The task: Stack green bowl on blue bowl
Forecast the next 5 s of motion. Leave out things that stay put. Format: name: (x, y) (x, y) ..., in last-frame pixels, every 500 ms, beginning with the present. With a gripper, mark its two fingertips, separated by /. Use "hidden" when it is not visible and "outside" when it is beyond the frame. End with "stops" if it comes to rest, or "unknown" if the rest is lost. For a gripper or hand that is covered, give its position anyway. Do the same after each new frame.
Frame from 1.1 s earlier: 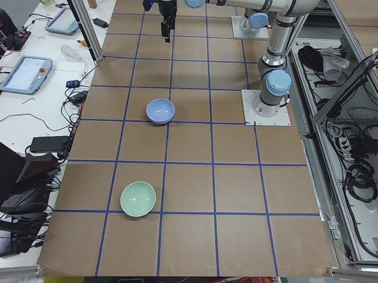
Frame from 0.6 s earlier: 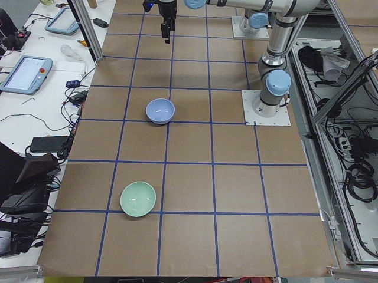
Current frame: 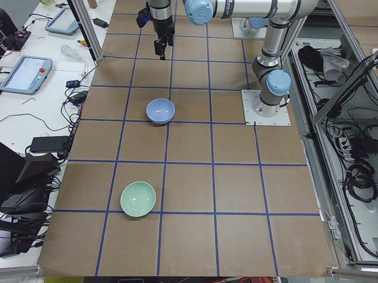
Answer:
green bowl: (138, 199) (138, 199) (138, 199) (138, 199) (138, 199) (137, 198) (136, 196) (135, 190) (141, 160) (147, 130) (153, 102)
black robot gripper: (163, 60)/(171, 46) (156, 111)/(171, 99) (149, 160)/(170, 149) (146, 176)/(166, 170) (143, 193)/(162, 191) (143, 197)/(159, 197) (146, 194)/(155, 194) (148, 188)/(153, 188) (154, 157)/(158, 156) (160, 126)/(163, 124) (165, 97)/(168, 95)

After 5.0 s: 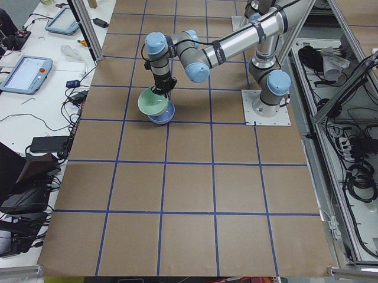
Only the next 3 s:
green bowl: (153, 102) (157, 105) (158, 107) stops
black robot gripper: (165, 97)/(168, 95) (168, 99)/(171, 98) (166, 93)/(175, 87) (164, 86)/(179, 75) (170, 65)/(179, 52) (173, 50)/(177, 37) (175, 42)/(177, 29)

